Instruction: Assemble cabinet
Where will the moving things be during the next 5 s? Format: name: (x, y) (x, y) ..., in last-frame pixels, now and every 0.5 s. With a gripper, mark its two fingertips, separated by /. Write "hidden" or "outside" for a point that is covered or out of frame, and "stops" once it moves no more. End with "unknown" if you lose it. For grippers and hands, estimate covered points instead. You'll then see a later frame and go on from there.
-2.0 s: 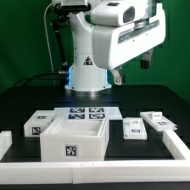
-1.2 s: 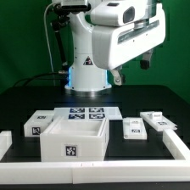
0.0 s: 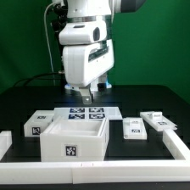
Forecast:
white cabinet body: (75, 140) (75, 140) (75, 140) (75, 140) (75, 140) (75, 138) (75, 138) (84, 139) (93, 141) (107, 143) (128, 145)
robot gripper: (88, 103)/(102, 91) (91, 111)/(98, 99) (93, 119)/(99, 106) (92, 129)/(98, 115) (93, 126)/(97, 119) (93, 123)/(95, 121) (94, 123)/(95, 121) (95, 123)/(95, 122) (99, 125)/(99, 123) (113, 127)/(112, 125) (132, 129)/(130, 127)

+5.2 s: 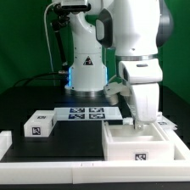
white cabinet body: (137, 146) (145, 146) stops
white cabinet door with handle: (158, 121) (158, 121) (158, 121) (158, 121) (158, 121) (158, 121) (158, 121) (157, 120) (154, 117) (149, 113) (141, 109)
robot gripper: (139, 130)/(137, 128) (146, 131)/(145, 129) (147, 123)/(141, 115) (150, 113)/(141, 102) (158, 110)/(149, 100) (161, 114)/(150, 103) (163, 120)/(151, 110) (158, 121)/(154, 117) (154, 116)/(151, 114) (148, 112)/(147, 110) (141, 108)/(140, 106)

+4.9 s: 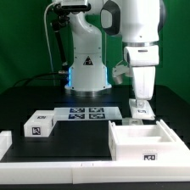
white cabinet door with handle: (141, 109) (142, 110) (142, 111) (142, 113) (144, 113) (145, 113) (146, 113) (147, 114) (147, 115) (148, 117) (150, 121)
robot gripper: (141, 108)/(140, 106) (141, 108)/(140, 106) (141, 109)/(140, 107) (142, 111)/(140, 109) (143, 111)/(142, 109) (144, 111)/(143, 109) (145, 111)/(144, 109) (146, 112)/(145, 110) (146, 113)/(145, 112) (147, 115)/(146, 113) (149, 119)/(148, 117)

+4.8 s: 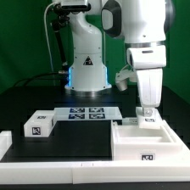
white cabinet door with handle: (149, 118) (151, 125) (151, 125) (155, 132) (156, 133) stops
robot gripper: (148, 116)/(147, 114) (150, 123)/(149, 121) (150, 123)/(149, 121) (153, 131)/(152, 129) (154, 129)/(150, 124) (153, 125)/(148, 116) (153, 122)/(145, 109) (148, 120)/(140, 108) (141, 120)/(136, 108) (135, 119)/(131, 108) (134, 121)/(131, 113)

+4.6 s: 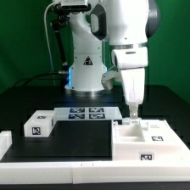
white cabinet door with handle: (134, 128) (134, 128) (134, 128) (134, 127) (133, 126) (130, 118) (126, 114) (122, 114) (123, 115) (124, 115) (123, 117)
robot gripper: (134, 119)/(130, 108) (134, 122)/(131, 114) (134, 125)/(133, 121) (134, 127)/(133, 124) (134, 125)/(133, 123) (130, 117)/(130, 115) (126, 112)/(125, 110) (122, 112)/(122, 110) (123, 113)/(122, 112) (123, 114)/(123, 112) (122, 115)/(122, 113)

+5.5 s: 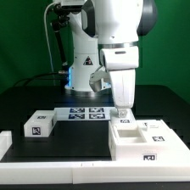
white cabinet door with handle: (123, 119) (125, 124) (130, 132) (131, 132) (132, 133) stops
robot gripper: (123, 117)/(122, 115) (124, 122)/(123, 120) (129, 129)/(128, 127) (130, 130)/(127, 124) (130, 131)/(126, 121) (130, 132)/(126, 118) (121, 108)/(127, 100) (115, 109)/(130, 100) (113, 110)/(139, 102) (111, 111)/(145, 103) (107, 113)/(147, 105)

